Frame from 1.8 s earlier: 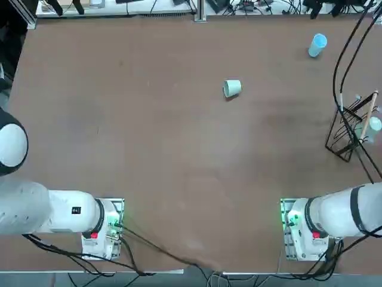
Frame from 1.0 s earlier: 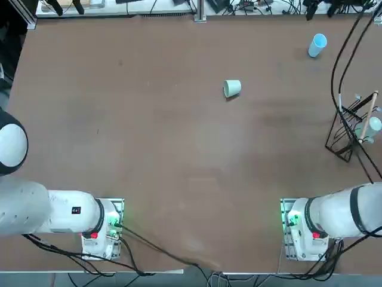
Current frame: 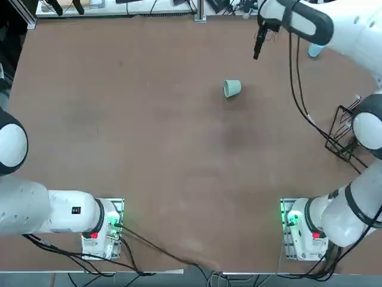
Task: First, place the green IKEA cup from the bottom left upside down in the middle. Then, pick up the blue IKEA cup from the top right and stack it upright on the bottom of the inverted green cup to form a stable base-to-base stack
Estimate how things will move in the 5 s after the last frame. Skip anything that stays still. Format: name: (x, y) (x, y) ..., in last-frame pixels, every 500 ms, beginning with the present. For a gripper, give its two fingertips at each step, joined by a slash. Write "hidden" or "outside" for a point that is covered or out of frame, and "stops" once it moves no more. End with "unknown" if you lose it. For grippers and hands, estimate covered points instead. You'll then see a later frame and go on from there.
right gripper: (255, 59)/(257, 45) (250, 70)/(248, 56) (245, 80)/(241, 66) (244, 85)/(237, 71) (243, 88)/(237, 74) (242, 91)/(236, 76) (241, 91)/(235, 77) (240, 93)/(235, 78) (239, 95)/(234, 80) stops

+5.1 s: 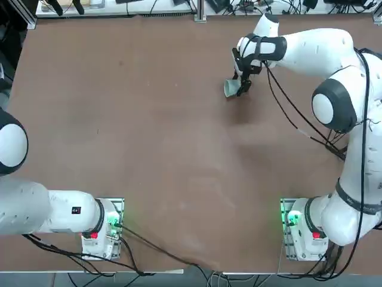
green cup: (232, 88) (248, 76) (272, 70) (296, 66) (304, 74) (301, 84) (299, 89) (295, 92) (291, 93) (289, 93) (288, 93)
right gripper: (238, 96)/(234, 82) (255, 83)/(249, 70) (280, 76)/(273, 62) (305, 72)/(296, 61) (308, 81)/(303, 69) (301, 91)/(301, 78) (296, 96)/(300, 83) (291, 99)/(298, 86) (288, 100)/(297, 86) (289, 97)/(297, 81) (291, 88)/(297, 77)

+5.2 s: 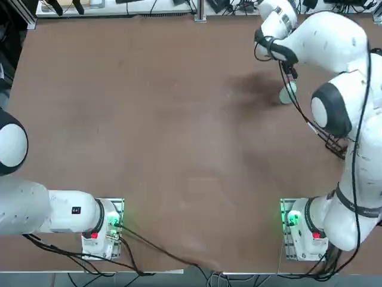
blue cup: hidden (318, 45) (318, 45) (318, 45) (318, 45) (318, 45) (318, 45) (320, 37) (321, 32) (315, 41) (306, 58)
right gripper: (291, 82)/(296, 78) (302, 57)/(312, 42) (313, 44)/(325, 33) (316, 40)/(329, 31) (310, 43)/(322, 35) (310, 49)/(323, 41) (312, 51)/(322, 43) (314, 42)/(323, 35) (315, 35)/(324, 29) (308, 43)/(318, 37) (298, 59)/(308, 53)

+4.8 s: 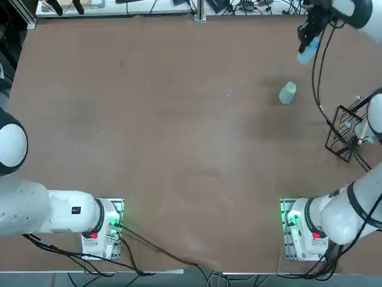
blue cup: (309, 51) (303, 65) (300, 73) (298, 77) (297, 80) stops
right gripper: (301, 53)/(311, 47) (295, 66)/(305, 60) (292, 74)/(302, 68) (291, 77)/(301, 72) (290, 81)/(300, 75) (290, 81)/(300, 76) (290, 82)/(300, 76) (289, 83)/(300, 77) (286, 82)/(300, 77) (285, 79)/(301, 74) (289, 66)/(306, 61)

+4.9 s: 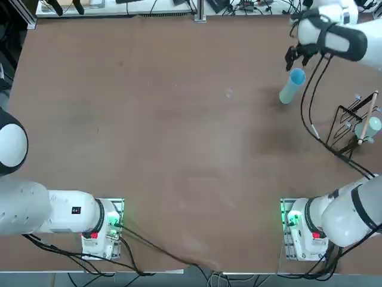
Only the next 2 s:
right gripper: (288, 71)/(304, 66) (294, 52)/(311, 48) (299, 36)/(318, 33) (304, 22)/(325, 20) (307, 15)/(328, 14)

